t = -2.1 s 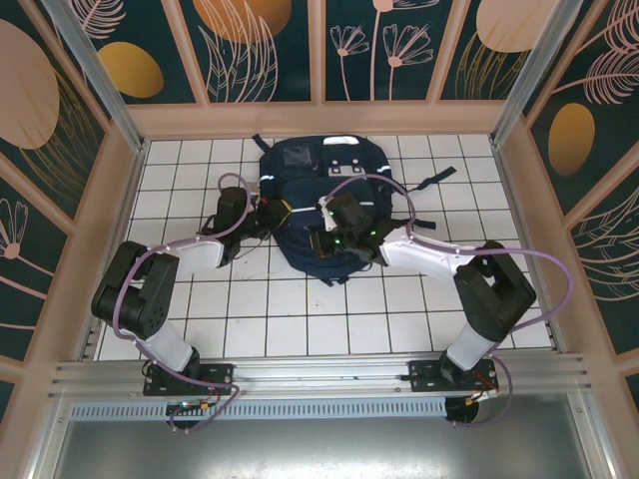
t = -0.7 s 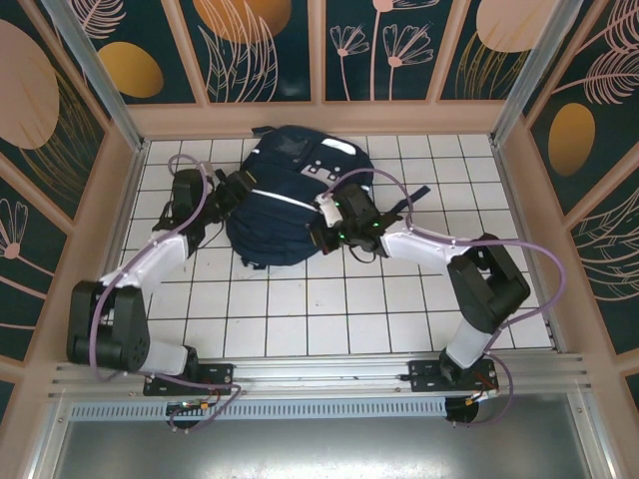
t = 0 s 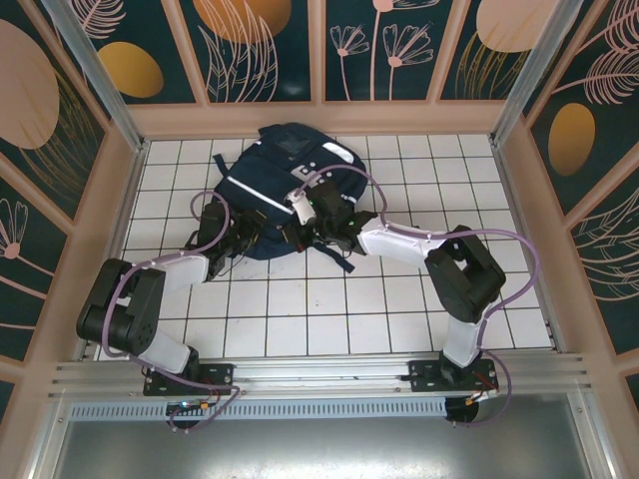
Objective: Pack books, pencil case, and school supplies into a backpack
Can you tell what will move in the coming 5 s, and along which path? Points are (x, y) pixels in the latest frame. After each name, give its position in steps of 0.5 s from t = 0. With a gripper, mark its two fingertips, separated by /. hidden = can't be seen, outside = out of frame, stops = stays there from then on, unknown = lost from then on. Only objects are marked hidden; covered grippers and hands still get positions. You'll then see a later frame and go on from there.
left gripper: (265, 219)/(262, 225) (263, 220)/(260, 226) (258, 217)/(255, 223) (259, 224)/(256, 230) (257, 224)/(254, 230) (256, 224)/(253, 230) stops
right gripper: (281, 230)/(296, 246) (306, 228)/(312, 238) (317, 219)/(322, 232) (291, 226)/(296, 240) (296, 224)/(301, 235) (301, 222)/(306, 231) (293, 226)/(298, 234) (278, 232)/(283, 240) (273, 239)/(278, 247) (271, 232)/(276, 241) (272, 233)/(276, 239)

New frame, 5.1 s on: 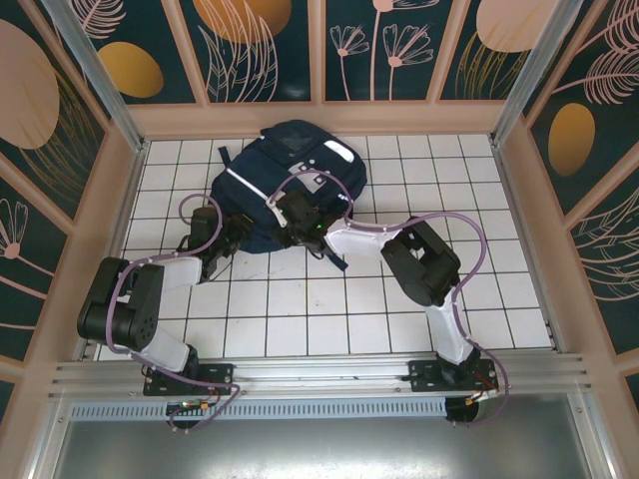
navy blue backpack: (287, 185) (291, 184) (296, 183) (301, 182) (302, 182) (300, 183) (299, 184) (293, 188) (286, 191) stops
left gripper: (252, 222)/(249, 228) (254, 221)/(251, 227) (257, 221)/(253, 227) (260, 221)/(256, 227) (251, 207)/(247, 214) (261, 210)/(253, 226) (272, 214)/(259, 238) (272, 214)/(259, 236) (262, 219)/(258, 225) stops
right gripper: (273, 234)/(277, 239) (284, 229)/(289, 236) (296, 225)/(301, 232) (308, 221)/(313, 229) (307, 217)/(310, 225) (297, 219)/(302, 228) (288, 222)/(294, 232) (293, 216)/(298, 224) (315, 212)/(319, 220) (293, 223)/(298, 234) (281, 231)/(286, 241)

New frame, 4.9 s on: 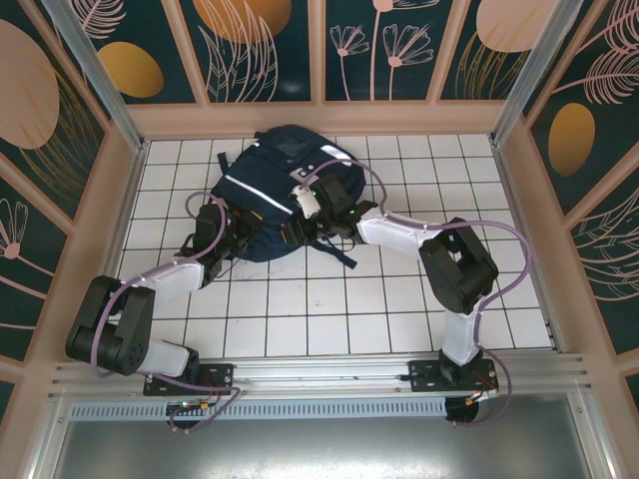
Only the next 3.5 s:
left gripper: (261, 219)/(257, 225) (259, 220)/(255, 226) (261, 221)/(257, 227) (250, 223)/(253, 225) (212, 228)/(233, 223) (173, 234)/(212, 220) (150, 237)/(200, 218) (151, 236)/(202, 218)
right gripper: (281, 231)/(286, 242) (282, 231)/(287, 241) (292, 226)/(297, 236) (323, 218)/(334, 229) (372, 217)/(398, 229) (420, 215)/(462, 230) (446, 217)/(498, 233) (438, 222)/(491, 238)

